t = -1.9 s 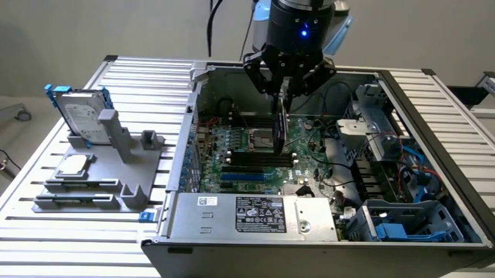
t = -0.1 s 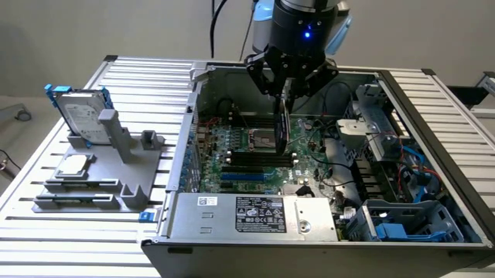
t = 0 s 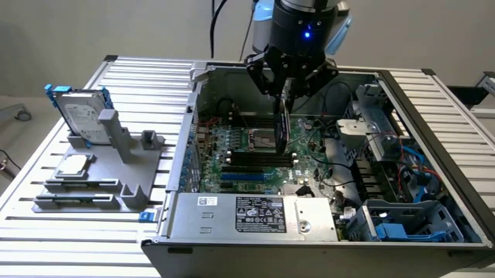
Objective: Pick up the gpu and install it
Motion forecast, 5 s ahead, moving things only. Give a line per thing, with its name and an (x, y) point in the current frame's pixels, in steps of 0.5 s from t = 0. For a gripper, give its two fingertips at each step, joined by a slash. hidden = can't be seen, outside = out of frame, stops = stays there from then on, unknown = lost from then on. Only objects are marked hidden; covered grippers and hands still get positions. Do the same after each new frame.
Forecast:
black graphics card: (282, 113) (282, 113) (281, 113) (279, 113) (278, 113) (276, 114) (275, 114) stops

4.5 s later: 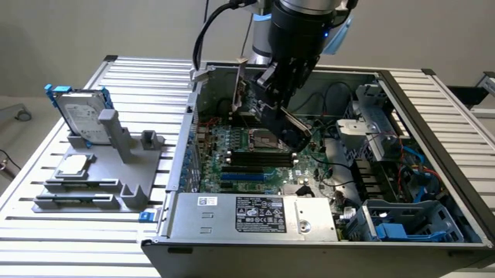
black graphics card: (271, 114) (271, 114) (270, 115) (270, 116) (269, 117) (269, 119) (269, 120) (269, 121) (268, 123) (265, 124) (262, 125)

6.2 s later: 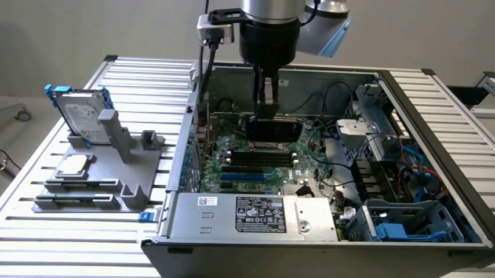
black graphics card: (254, 127) (252, 131) (250, 134) (248, 138) (246, 142) (245, 147) (244, 150) (243, 152) stops
gripper: (259, 120)/(260, 126) (255, 122)/(256, 129) (253, 126)/(254, 133) (252, 131)/(253, 138) (250, 136)/(251, 142) (250, 140)/(250, 147) (250, 145)/(250, 151) (249, 147)/(250, 154) stops

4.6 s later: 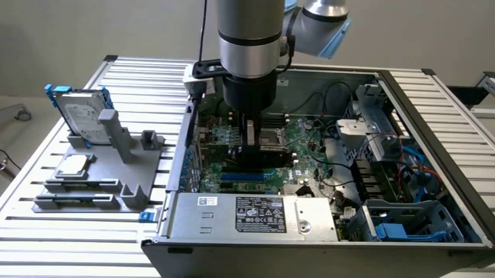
black graphics card: (241, 154) (242, 155) (243, 157) (242, 159) (241, 161) stops

